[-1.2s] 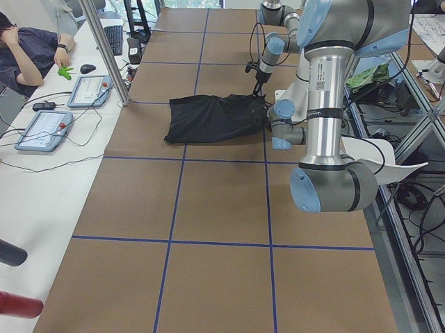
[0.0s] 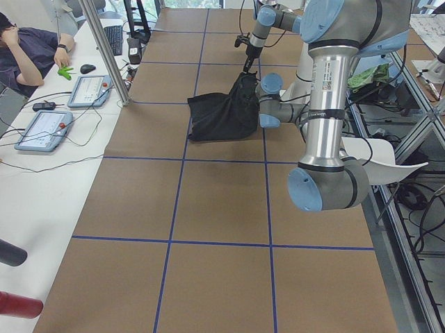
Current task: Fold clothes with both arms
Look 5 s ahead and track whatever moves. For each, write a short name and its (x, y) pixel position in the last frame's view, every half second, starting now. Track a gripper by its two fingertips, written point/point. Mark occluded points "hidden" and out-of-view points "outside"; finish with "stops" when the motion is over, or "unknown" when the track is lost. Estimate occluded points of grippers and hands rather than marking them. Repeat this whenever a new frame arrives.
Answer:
black garment: (225, 113) (219, 114) (214, 116) (209, 117) (206, 118) stops
robot's left gripper: (253, 101)/(253, 100) (231, 107)/(231, 106) (207, 110)/(207, 109) (190, 120)/(190, 119) (187, 126)/(188, 115) (187, 130)/(190, 114) (183, 143)/(192, 129) (182, 171)/(193, 156) (191, 200)/(200, 181) (193, 235)/(204, 214) (200, 254)/(207, 229)
robot's right gripper: (243, 78)/(243, 77) (226, 84)/(226, 83) (211, 86)/(212, 86) (198, 91)/(199, 90) (189, 89)/(193, 85) (188, 83)/(194, 75) (204, 63)/(206, 55) (214, 35)/(212, 27) (223, 14)/(220, 7) (232, 5)/outside (232, 4)/outside

